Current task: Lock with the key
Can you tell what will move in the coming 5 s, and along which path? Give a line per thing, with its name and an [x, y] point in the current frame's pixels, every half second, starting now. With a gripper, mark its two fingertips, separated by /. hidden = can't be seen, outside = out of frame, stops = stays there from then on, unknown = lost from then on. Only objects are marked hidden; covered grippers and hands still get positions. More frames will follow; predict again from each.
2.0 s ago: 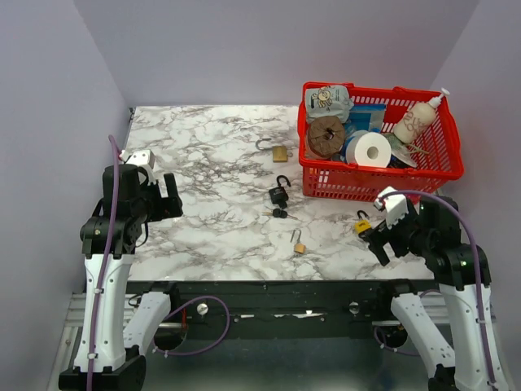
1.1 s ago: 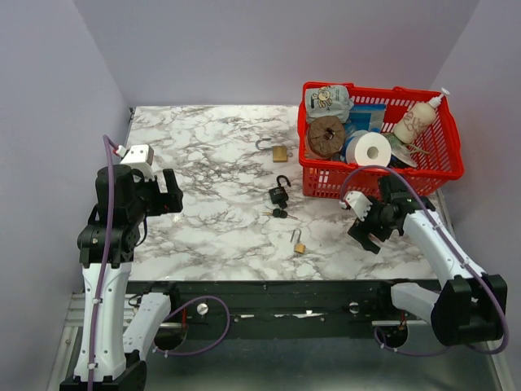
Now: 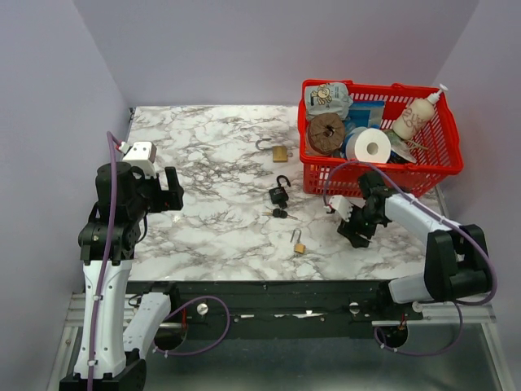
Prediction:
yellow padlock: hidden hidden hidden hidden [301, 246] [295, 254] [295, 255] [293, 254] [286, 247] [285, 229] [293, 224]
small silver keys: hidden hidden hidden [343, 254] [313, 261] [311, 267] [310, 269] [306, 268] [297, 256] [293, 238] [294, 237]
robot's left gripper: [151, 188]/[182, 189] [151, 188]/[182, 188] [146, 188]/[177, 187] [175, 190]/[201, 205] [229, 209]/[232, 236] [276, 232]/[273, 250] [281, 238]/[278, 250] [281, 247]/[280, 250] [271, 249]/[271, 249] [269, 235]/[269, 235] [278, 229]/[278, 229]
robot's right gripper: [354, 246]/[359, 230] [347, 252]/[353, 229] [341, 253]/[348, 238] [325, 241]/[328, 229] [300, 260]/[296, 249] [296, 264]/[292, 255] [295, 265]/[291, 256] [295, 265]/[291, 256] [298, 259]/[294, 238] [312, 241]/[308, 206] [296, 241]/[291, 216]

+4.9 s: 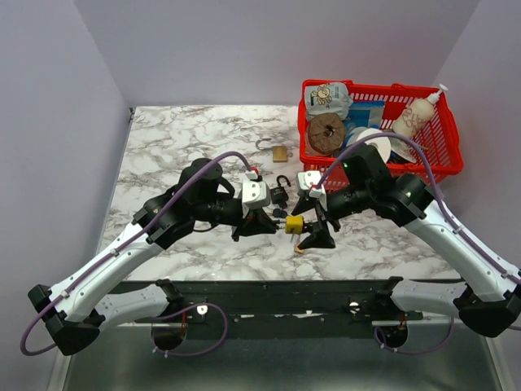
yellow padlock: [293, 225] [294, 219] [295, 218] [294, 222] [292, 204] [282, 176] [267, 161] [257, 164] [253, 168] [251, 170] [252, 173]
small silver keys: [294, 237] [294, 235] [294, 235] [294, 236] hidden hidden hidden hidden hidden [264, 182] [263, 181]
robot's left gripper: [277, 230]/[277, 230] [278, 226]/[278, 226] [282, 225]/[282, 225] [288, 230]/[288, 230] [279, 208]/[281, 215] [254, 175]/[264, 181] [254, 168]/[261, 160] [254, 166]/[258, 159] [253, 167]/[256, 163] [250, 169]/[253, 164] [250, 171]/[253, 166]
robot's right gripper: [298, 245]/[292, 214] [293, 233]/[290, 221] [293, 233]/[292, 221] [293, 237]/[292, 227] [288, 223]/[288, 213] [279, 184]/[282, 174] [256, 172]/[261, 163] [246, 175]/[252, 165] [245, 179]/[251, 169] [260, 187]/[269, 171] [258, 188]/[264, 175]

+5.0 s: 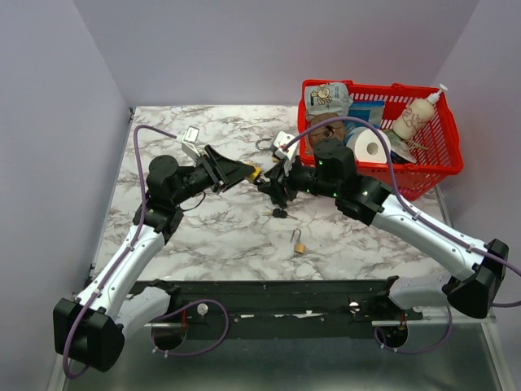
yellow padlock: [252, 173] [251, 175] [251, 177] [251, 176] [241, 169] [233, 177] [230, 179] [230, 181] [230, 182] [232, 187] [251, 199]
small silver keys: [263, 181] [263, 182] [263, 186] [262, 187] [270, 192] [336, 217] [340, 217] hidden hidden [349, 237] [349, 237]
robot's left gripper: [250, 171]/[253, 166] [250, 175]/[254, 170] [250, 175]/[254, 170] [249, 175]/[252, 170] [236, 166]/[240, 160] [230, 176]/[235, 170] [227, 178]/[232, 172] [226, 178]/[232, 174] [225, 179]/[232, 175] [229, 186]/[236, 181] [251, 202]/[257, 198]
robot's right gripper: [258, 188]/[264, 175] [257, 187]/[263, 174] [260, 188]/[263, 180] [261, 184]/[261, 184] [273, 193]/[273, 193] [336, 208]/[336, 208] [345, 214]/[345, 214] [344, 228]/[344, 228] [346, 235]/[346, 235] [329, 227]/[341, 202] [279, 222]/[287, 196]

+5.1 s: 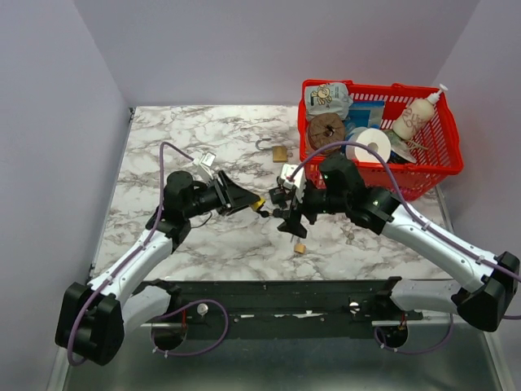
yellow padlock: [256, 202] [266, 210] [274, 224] [274, 226] [274, 227] [274, 224] [270, 216] [266, 207] [264, 200] [267, 193] [270, 189]
robot's left gripper: [255, 201]/[259, 196] [273, 216]/[272, 216] [277, 221]/[276, 222] [278, 224]/[276, 226] [278, 225]/[276, 227] [278, 223]/[277, 224] [271, 209]/[273, 209] [264, 197]/[270, 194] [261, 196]/[267, 190] [268, 189]/[272, 182] [270, 187]/[274, 181]
robot's right gripper: [278, 228]/[285, 199] [280, 240]/[279, 203] [280, 252]/[275, 214] [277, 248]/[273, 218] [275, 241]/[273, 220] [273, 237]/[272, 217] [277, 240]/[281, 205] [277, 222]/[291, 199] [273, 208]/[288, 186] [268, 207]/[283, 181] [264, 200]/[277, 184]

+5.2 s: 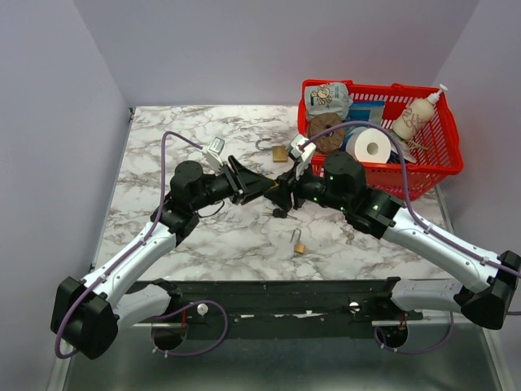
yellow padlock: [272, 187] [272, 186] [274, 195] [276, 215] [277, 223] [279, 217] [280, 211] [282, 214] hidden hidden hidden
robot's left gripper: [270, 187]/[274, 181] [270, 187]/[274, 181] [249, 179]/[256, 175] [264, 207]/[263, 220] [270, 221]/[270, 221] [273, 213]/[273, 213] [277, 208]/[277, 208] [278, 209]/[278, 209] [258, 198]/[265, 193] [250, 190]/[257, 183] [248, 190]/[257, 183]
robot's right gripper: [264, 193]/[273, 182] [268, 189]/[271, 185] [277, 192]/[282, 186] [277, 224]/[277, 216] [279, 231]/[278, 223] [278, 211]/[287, 182] [274, 226]/[278, 197] [280, 225]/[282, 206] [304, 222]/[314, 209] [328, 230]/[343, 228] [329, 235]/[344, 235]

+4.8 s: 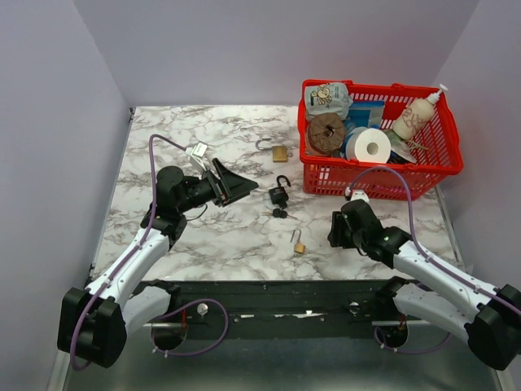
small long-shackle brass padlock: [298, 243] [298, 243] [298, 243] [298, 243] [298, 243] [298, 243] hidden hidden [287, 238] [279, 231] [265, 232]
robot's left gripper: [249, 190]/[257, 183] [247, 193]/[256, 185] [245, 193]/[255, 184] [241, 199]/[252, 189] [237, 201]/[249, 192] [229, 195]/[240, 184] [222, 193]/[232, 180] [217, 190]/[226, 176] [215, 194]/[224, 180] [220, 195]/[230, 186] [229, 196]/[232, 219]
robot's right gripper: [330, 235]/[345, 235] [328, 237]/[343, 237] [325, 237]/[340, 238] [322, 236]/[338, 236] [313, 230]/[332, 230] [293, 241]/[308, 238] [290, 250]/[305, 248] [289, 248]/[301, 247] [288, 247]/[297, 245] [279, 233]/[287, 228] [274, 243]/[275, 234]

